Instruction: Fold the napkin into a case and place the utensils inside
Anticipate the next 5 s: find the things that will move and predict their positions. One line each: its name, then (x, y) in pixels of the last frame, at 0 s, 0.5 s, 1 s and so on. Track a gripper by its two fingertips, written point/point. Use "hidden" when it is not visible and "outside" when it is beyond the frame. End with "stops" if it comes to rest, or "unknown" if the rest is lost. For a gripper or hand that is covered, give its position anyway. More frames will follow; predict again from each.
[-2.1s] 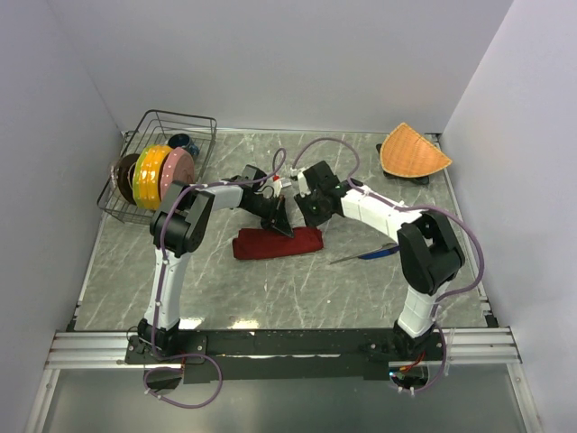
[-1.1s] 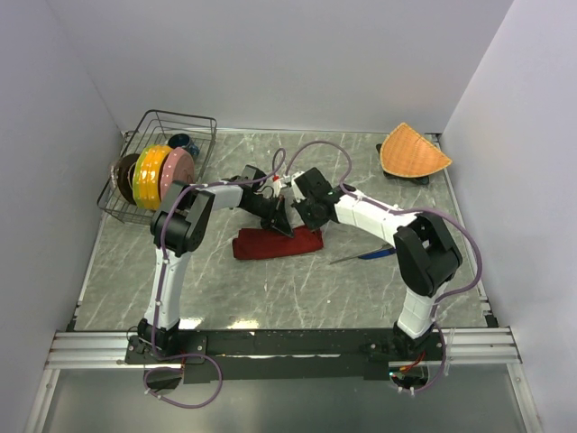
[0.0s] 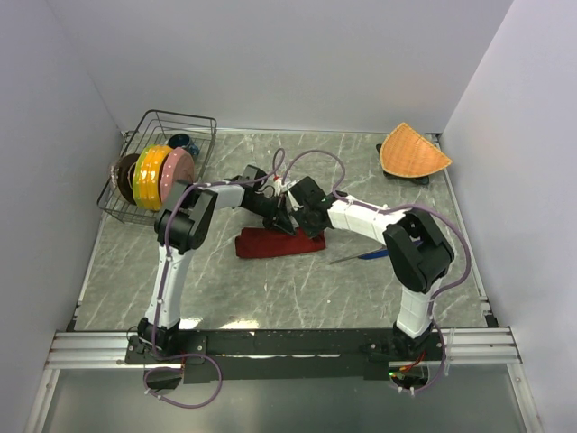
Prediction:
robot's right gripper: (311, 232)/(311, 232) (305, 227)/(313, 222) (301, 228)/(314, 218) (307, 230)/(318, 221) (308, 229)/(315, 223) (307, 227)/(313, 221) (301, 227)/(306, 222) (303, 228)/(307, 224) (305, 231)/(306, 230) (305, 233)/(305, 233) (302, 236)/(302, 236)

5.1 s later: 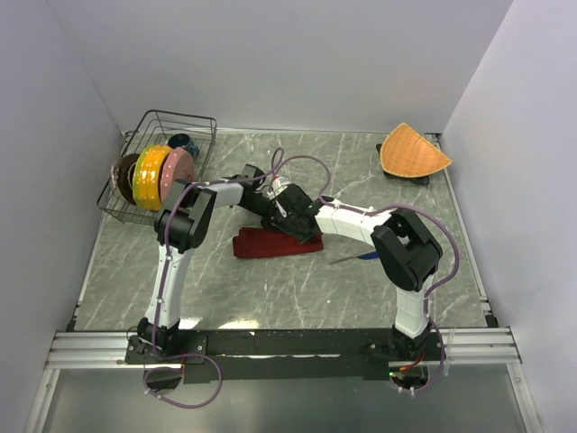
robot's left gripper: (293, 234)/(293, 234) (276, 226)/(280, 223) (244, 220)/(251, 223) (258, 230)/(260, 240) (260, 228)/(262, 237) (254, 233)/(256, 241) (256, 240)/(257, 245) (261, 229)/(261, 229) (263, 226)/(263, 226) (261, 226)/(262, 228) (259, 214)/(263, 219)

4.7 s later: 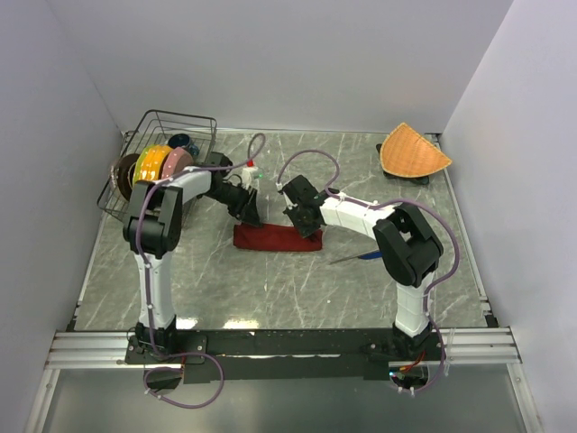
robot's left gripper: (257, 222)/(261, 225) (264, 222)/(268, 227) (266, 229)/(269, 233) stops
robot's right gripper: (306, 233)/(306, 233) (306, 232)/(306, 232) (306, 232)/(306, 232) (306, 231)/(306, 231) (306, 229)/(307, 228) (309, 224)/(313, 221) (311, 234)/(311, 234) (302, 227)/(314, 221) (283, 219)/(296, 212) (284, 227)/(294, 222) (286, 229)/(292, 225)

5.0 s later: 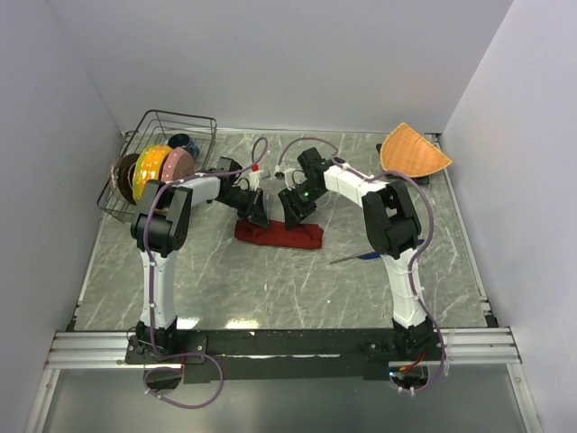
dark red napkin: (279, 234) (279, 235) (283, 232) (286, 221) (284, 219) (278, 229) (275, 236) (273, 242) (272, 249) (270, 251) (270, 245)
robot's left gripper: (270, 228)/(270, 228) (272, 229)/(272, 229) (267, 230)/(271, 231) (244, 204)/(249, 205) (231, 217)/(236, 217) (219, 225)/(224, 226) (212, 225)/(218, 227) (210, 226)/(216, 228) (241, 228)/(245, 230) (247, 240)/(250, 240) (244, 221)/(249, 224)
robot's right gripper: (286, 229)/(292, 225) (289, 230)/(290, 229) (290, 231)/(290, 231) (296, 217)/(296, 217) (292, 214)/(292, 214) (286, 224)/(286, 224) (280, 247)/(282, 243) (275, 266)/(284, 242) (290, 241)/(299, 228) (298, 274)/(305, 266) (287, 271)/(302, 255)

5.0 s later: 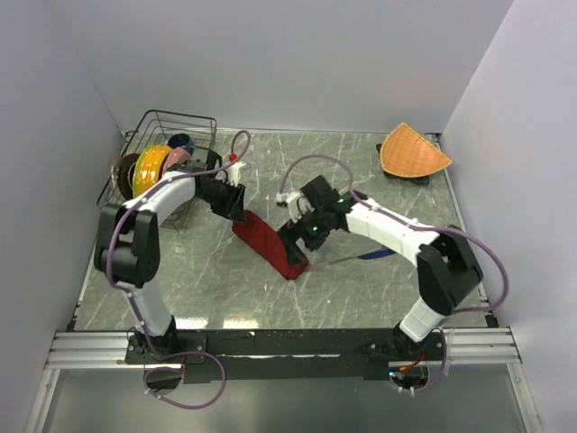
blue knife: (391, 250) (391, 250) (391, 250) (391, 250) (391, 250) (391, 250) (391, 250) (390, 252) (389, 264) (357, 206) (324, 173)
silver fork: (364, 253) (364, 253) (364, 253) (364, 253) (364, 253) (364, 253) (364, 253) (364, 253) (358, 225) stops
robot's left gripper: (240, 220)/(245, 222) (232, 239)/(237, 242) (252, 226)/(257, 229) (254, 216)/(261, 218) (251, 173)/(260, 182) (260, 194)/(267, 204) (260, 195)/(267, 205) (260, 199)/(267, 209) (258, 204)/(265, 214) (241, 179)/(254, 187) (266, 157)/(271, 162)
robot's right gripper: (289, 265)/(304, 248) (289, 266)/(303, 250) (283, 282)/(296, 268) (285, 277)/(300, 263) (372, 239)/(392, 222) (409, 253)/(420, 233) (408, 251)/(409, 238) (407, 253)/(407, 247) (406, 267)/(405, 265) (375, 219)/(375, 217) (325, 188)/(326, 187)

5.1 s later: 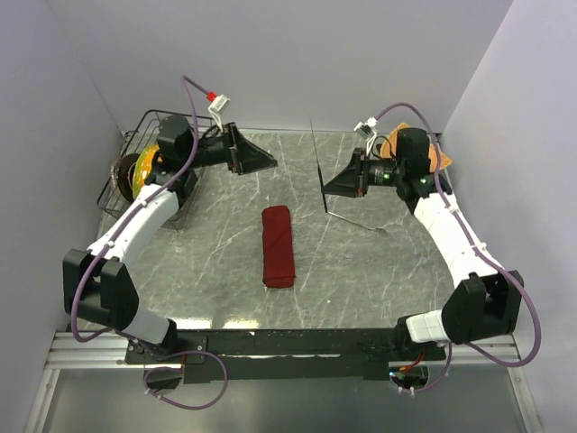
blue knife: (319, 169) (309, 169) (292, 204) (291, 220) (294, 216) (294, 216) (294, 216) (290, 211) (272, 181) (267, 196) (267, 213)
robot's left gripper: (273, 158)/(277, 163) (296, 160)/(298, 161) (306, 164)/(307, 165) (292, 168)/(293, 168) (274, 177)/(284, 184) (290, 200)/(299, 205) (294, 207)/(303, 214) (300, 208)/(300, 208) (279, 170)/(279, 170) (264, 193)/(264, 193) (267, 201)/(267, 201)
robot's right gripper: (322, 188)/(322, 188) (308, 190)/(308, 189) (305, 193)/(305, 193) (305, 195)/(305, 194) (331, 204)/(342, 205) (340, 209)/(353, 210) (341, 210)/(354, 211) (341, 209)/(354, 210) (329, 210)/(340, 211) (310, 211)/(319, 212) (309, 211)/(318, 213)

